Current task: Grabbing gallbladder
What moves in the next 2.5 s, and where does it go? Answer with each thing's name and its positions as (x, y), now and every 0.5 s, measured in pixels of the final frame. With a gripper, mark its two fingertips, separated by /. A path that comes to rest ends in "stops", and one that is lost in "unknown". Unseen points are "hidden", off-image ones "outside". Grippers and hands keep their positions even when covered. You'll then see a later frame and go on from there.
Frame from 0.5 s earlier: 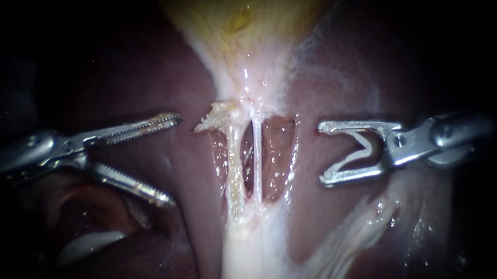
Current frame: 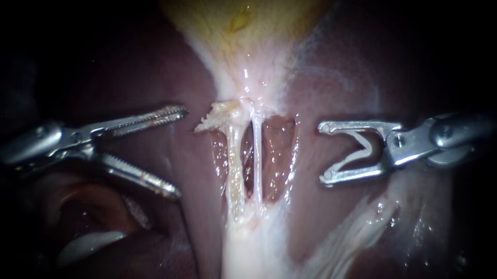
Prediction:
left gripper: (186, 111)/(179, 195) (202, 105)/(197, 174) (218, 100)/(215, 153) (218, 99)/(217, 137) (208, 102)/(207, 125) (198, 104)/(198, 113)

